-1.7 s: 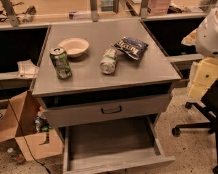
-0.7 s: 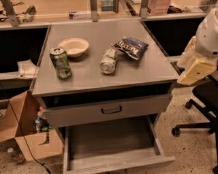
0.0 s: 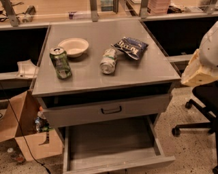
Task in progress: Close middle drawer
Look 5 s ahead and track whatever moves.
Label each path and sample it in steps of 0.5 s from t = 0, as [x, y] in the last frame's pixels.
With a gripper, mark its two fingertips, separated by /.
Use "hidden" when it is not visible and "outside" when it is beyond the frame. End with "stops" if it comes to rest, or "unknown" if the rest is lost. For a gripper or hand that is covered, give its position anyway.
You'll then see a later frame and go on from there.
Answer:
robot gripper: [182, 83]/[182, 78] [187, 104]/[186, 100] [189, 111]/[188, 107] [178, 128]/[178, 123] [172, 136]/[172, 132] [170, 143]/[169, 138] [168, 151]/[168, 147] [164, 162]/[164, 158] [163, 166]/[162, 162] [161, 171]/[161, 168] [159, 173]/[158, 173]

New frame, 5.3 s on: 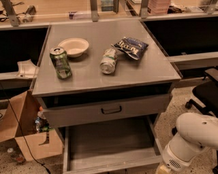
robot gripper: [156, 173]/[156, 173] [154, 173]/[154, 173] [152, 173]/[151, 173] [150, 173]/[150, 173] [150, 173]/[150, 173] [146, 173]/[146, 173] [142, 173]/[142, 173] [139, 173]/[139, 172] [138, 173]/[137, 171] [136, 171]/[136, 168] [134, 167]/[133, 165]

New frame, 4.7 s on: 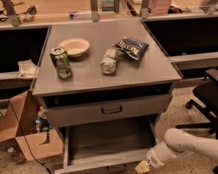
grey drawer with black handle: [113, 146] [113, 144] [112, 143] [112, 142] [111, 140] [111, 139] [111, 139] [111, 138] [110, 136] [110, 135] [110, 134]
robot gripper: [136, 170]/[135, 167] [133, 166]/[132, 164] [131, 163]/[131, 161] [130, 161]/[129, 159] [128, 157]/[127, 155] [126, 155]/[126, 153] [127, 156]/[126, 153] [125, 153]/[124, 151] [123, 150]/[123, 148] [123, 148]/[122, 145] [122, 145]/[122, 143]

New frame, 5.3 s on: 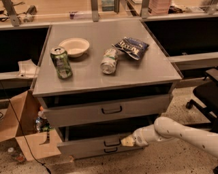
robot gripper: [122, 143]/[121, 140] [121, 140]/[120, 137] [120, 138]/[119, 136] [118, 136]/[117, 134] [117, 134]/[116, 132] [124, 139]/[123, 137] [131, 144]/[131, 142] [131, 143]/[130, 141] [129, 140]/[128, 137] [128, 137]/[127, 134] [127, 137]/[127, 134]

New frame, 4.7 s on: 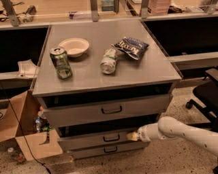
robot gripper: [128, 137]/[127, 134] [127, 137]/[127, 134] [127, 137]/[126, 134] [126, 136]/[126, 134] [126, 136]/[125, 134] [125, 136]/[125, 134] [125, 136]/[124, 134] [124, 136]/[124, 134] [122, 136]/[122, 134] stops

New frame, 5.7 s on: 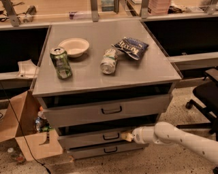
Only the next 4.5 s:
robot gripper: [121, 137]/[121, 134] [116, 141]/[115, 139] [114, 143]/[114, 140] [118, 140]/[117, 137] [121, 137]/[120, 134] [125, 136]/[125, 134] [131, 136]/[131, 134] [127, 135]/[126, 133] [124, 136]/[124, 133] [125, 136]/[124, 133]

